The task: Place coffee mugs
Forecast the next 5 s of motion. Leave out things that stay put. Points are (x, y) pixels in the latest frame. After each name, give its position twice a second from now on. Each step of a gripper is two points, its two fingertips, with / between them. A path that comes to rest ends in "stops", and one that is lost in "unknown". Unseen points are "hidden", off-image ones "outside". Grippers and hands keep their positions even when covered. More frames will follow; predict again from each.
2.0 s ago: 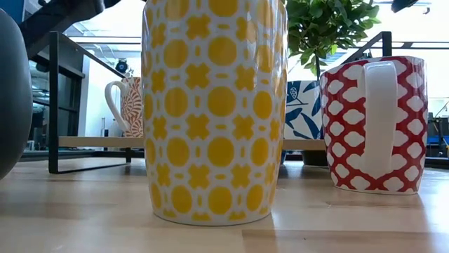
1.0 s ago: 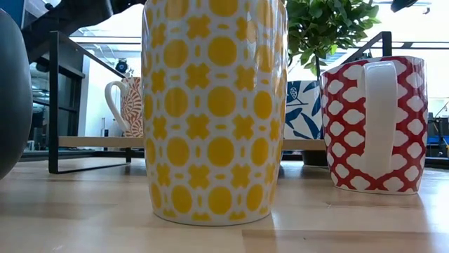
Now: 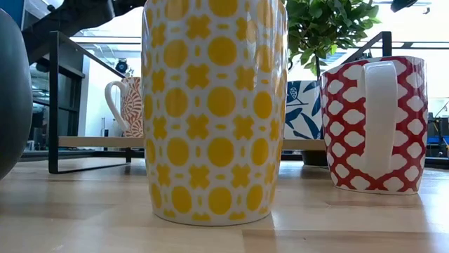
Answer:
blue mug with white handle: hidden hidden hidden (167, 20) (149, 30) (137, 60) (135, 64) (123, 77) (112, 89) (109, 93) (108, 94)
left gripper: (219, 95)/(224, 95) (203, 46)/(209, 46) (182, 11)/(188, 11) (163, 3)/(168, 4) (145, 14)/(150, 15) (135, 46)/(141, 46) (132, 51)/(138, 51) (120, 63)/(126, 63) (108, 76)/(113, 74) (107, 79)/(111, 77) (104, 80)/(109, 78)

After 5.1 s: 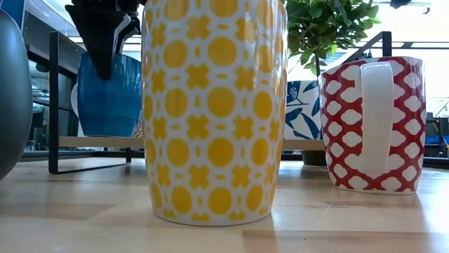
left gripper: (104, 80)/(109, 78) (101, 72)/(109, 73) (102, 51)/(109, 56) outside outside outside (10, 75)/(19, 80) (5, 79)/(17, 85) stops

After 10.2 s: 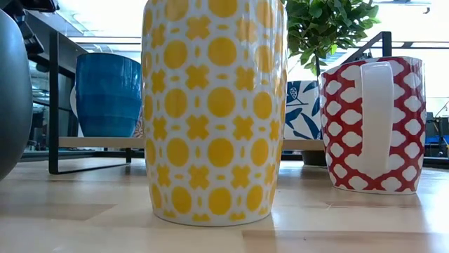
right gripper: outside outside outside outside outside outside outside outside outside (265, 32)/(271, 32) (264, 54)/(270, 54)

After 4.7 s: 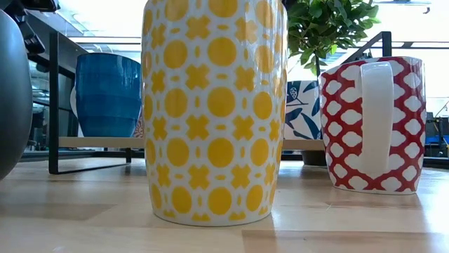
right gripper: (265, 32)/(271, 32) (264, 69)/(269, 69) (251, 87)/(257, 87) (238, 90)/(243, 90) (227, 90)/(233, 90) (222, 90)/(228, 90) (218, 89)/(231, 89) (220, 81)/(235, 81) (230, 64)/(246, 64) (267, 63)/(283, 63) outside

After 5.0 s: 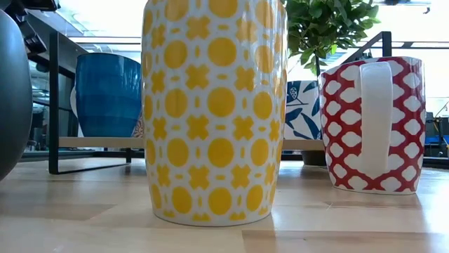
left gripper: (10, 75)/(24, 79) (7, 77)/(21, 82) (2, 71)/(13, 77) outside outside outside outside outside outside outside outside

